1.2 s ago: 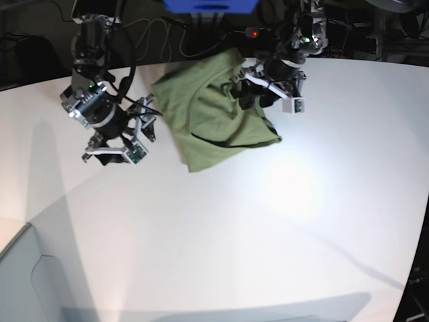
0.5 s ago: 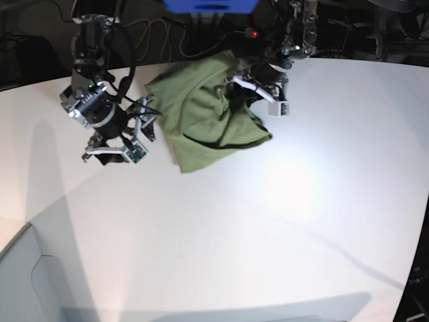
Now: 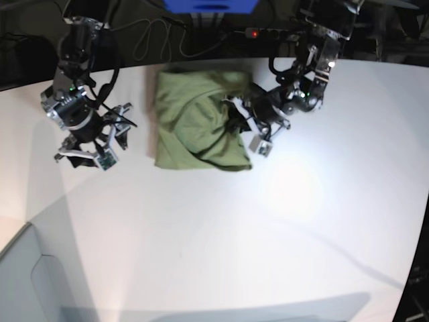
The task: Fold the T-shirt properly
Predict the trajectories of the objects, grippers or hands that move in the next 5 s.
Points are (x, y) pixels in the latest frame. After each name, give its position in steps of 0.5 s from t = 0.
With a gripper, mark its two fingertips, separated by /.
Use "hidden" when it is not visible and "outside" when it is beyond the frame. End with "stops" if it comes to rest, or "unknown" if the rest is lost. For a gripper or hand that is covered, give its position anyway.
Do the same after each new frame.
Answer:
olive green T-shirt: (201, 121) (172, 130) (153, 112) (158, 120) (159, 125) (161, 124) (165, 122) (169, 120) (173, 117) stops
robot's left gripper: (244, 132)/(242, 131) (190, 159)/(188, 157) (168, 171)/(166, 148) (209, 229)/(193, 193) (302, 209)/(275, 183) (370, 166)/(337, 155) (370, 148)/(337, 138) (371, 142)/(338, 131) (371, 142)/(338, 132) (371, 142)/(338, 132) (361, 141)/(328, 132)
robot's right gripper: (118, 154)/(96, 167) (81, 154)/(58, 163) (83, 146)/(60, 153) (91, 143)/(67, 152) (136, 131)/(120, 142) (147, 105)/(146, 106) (171, 93)/(170, 94) (191, 96)/(190, 97) (193, 99)/(192, 100) (167, 122)/(166, 123) (127, 109)/(126, 109)

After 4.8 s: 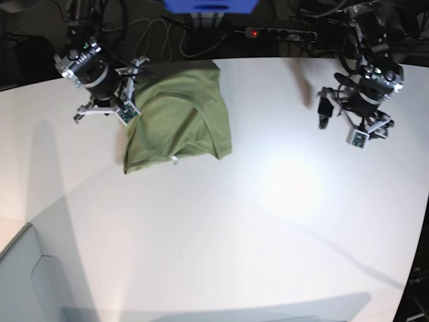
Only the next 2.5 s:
robot's left gripper: (366, 141)/(333, 131) (358, 134)/(325, 125) (367, 109)/(367, 109) (344, 22)/(344, 22) (302, 4)/(302, 4) (282, 24)/(282, 24)
robot's right gripper: (128, 116)/(127, 117) (121, 105)/(120, 105) (72, 88)/(71, 88) (90, 23)/(89, 23) (162, 9)/(161, 10) (132, 41)/(131, 41)

